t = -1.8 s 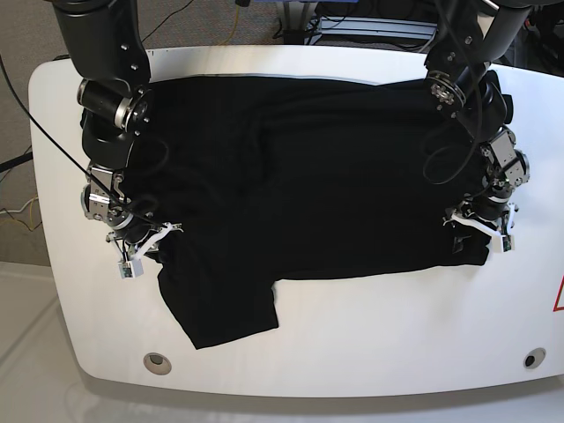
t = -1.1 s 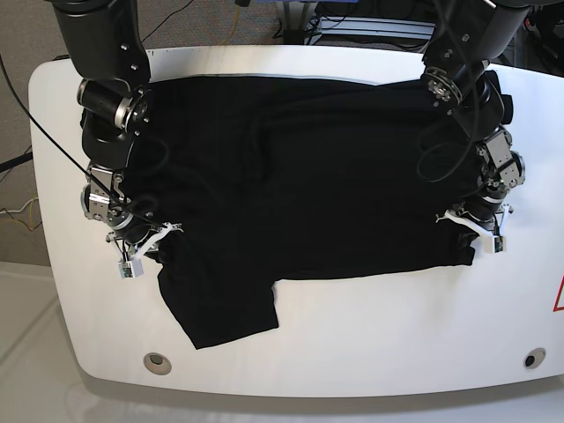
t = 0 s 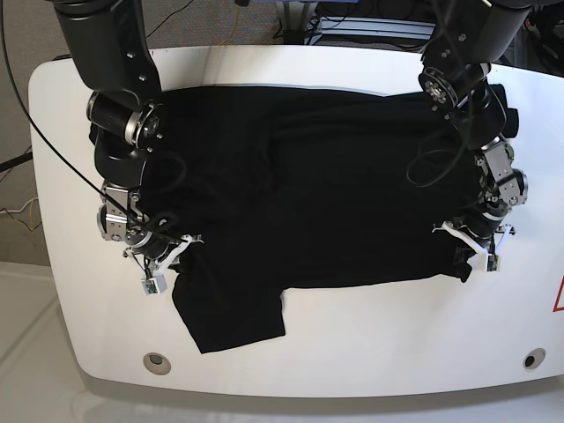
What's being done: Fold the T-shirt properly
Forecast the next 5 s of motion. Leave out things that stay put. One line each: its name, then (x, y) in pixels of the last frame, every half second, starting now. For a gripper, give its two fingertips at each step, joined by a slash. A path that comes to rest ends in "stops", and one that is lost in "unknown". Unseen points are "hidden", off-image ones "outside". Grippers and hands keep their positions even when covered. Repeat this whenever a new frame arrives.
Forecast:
black T-shirt: (290, 198) (287, 201) (285, 203) (285, 202) (286, 200) (286, 194) (289, 188) (292, 175) (291, 165) (290, 155) (285, 148)
robot's left gripper: (458, 264)/(456, 264) (461, 288)/(460, 288) (462, 287)/(460, 287) (476, 281)/(474, 281) (483, 288)/(481, 288) (480, 276)/(478, 276) (494, 270)/(492, 270) (509, 250)/(507, 249) (510, 226)/(508, 226) (518, 218)/(516, 217) (514, 198)/(512, 197)
robot's right gripper: (190, 266)/(188, 266) (178, 269)/(176, 269) (145, 271)/(143, 271) (133, 262)/(131, 262) (127, 254)/(125, 255) (113, 252)/(111, 253) (104, 248)/(102, 249) (101, 217)/(99, 218) (102, 187)/(100, 188) (101, 168)/(99, 169) (100, 142)/(98, 143)

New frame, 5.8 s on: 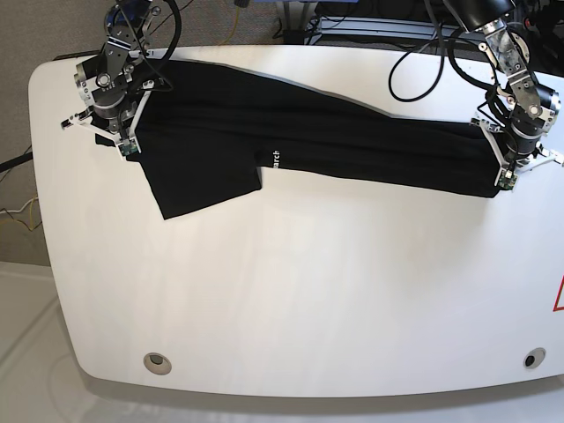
robot's left gripper: (511, 172)/(509, 171) (519, 165)/(502, 159) (544, 179)/(511, 171) (550, 184)/(516, 176) (559, 193)/(525, 185) outside/(528, 181) (559, 184)/(523, 177) (546, 165)/(510, 157) (557, 170)/(521, 161) outside/(535, 182) outside/(531, 182)
robot's right gripper: (115, 122)/(113, 123) (120, 114)/(118, 115) (127, 110)/(105, 118) (123, 123)/(95, 133) (122, 129)/(94, 138) (123, 127)/(93, 136) (126, 123)/(91, 135) (128, 113)/(93, 125) (126, 109)/(91, 122) (126, 115)/(91, 128) (126, 120)/(91, 133)

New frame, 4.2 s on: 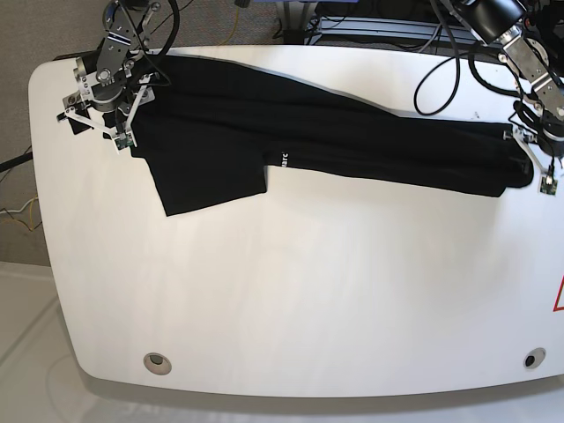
robot's left gripper: outside/(530, 173) outside/(535, 183) (554, 185)/(517, 176) (531, 185)/(494, 176) (527, 183)/(490, 174) stops
robot's right gripper: (127, 109)/(91, 122) (126, 121)/(90, 133) (127, 120)/(91, 132) (127, 120)/(91, 132) (128, 120)/(92, 133) (126, 128)/(90, 140) (125, 130)/(89, 142) (125, 130)/(89, 142) (131, 118)/(96, 130) (136, 119)/(100, 131) (134, 125)/(98, 136)

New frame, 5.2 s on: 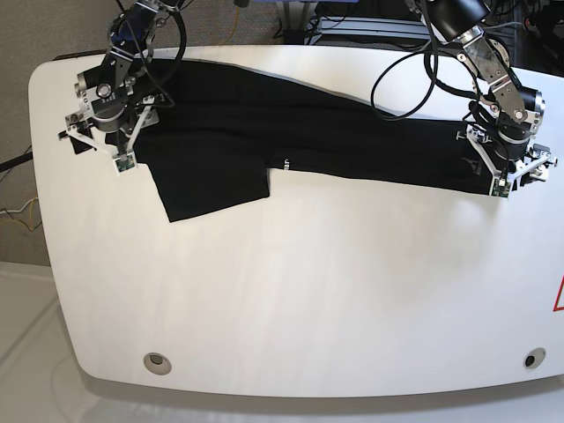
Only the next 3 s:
robot's right gripper: (132, 131)/(95, 142) (143, 141)/(106, 151) (157, 131)/(120, 142) (153, 145)/(120, 154) (140, 163)/(108, 171) (137, 161)/(105, 169) (132, 159)/(101, 167)

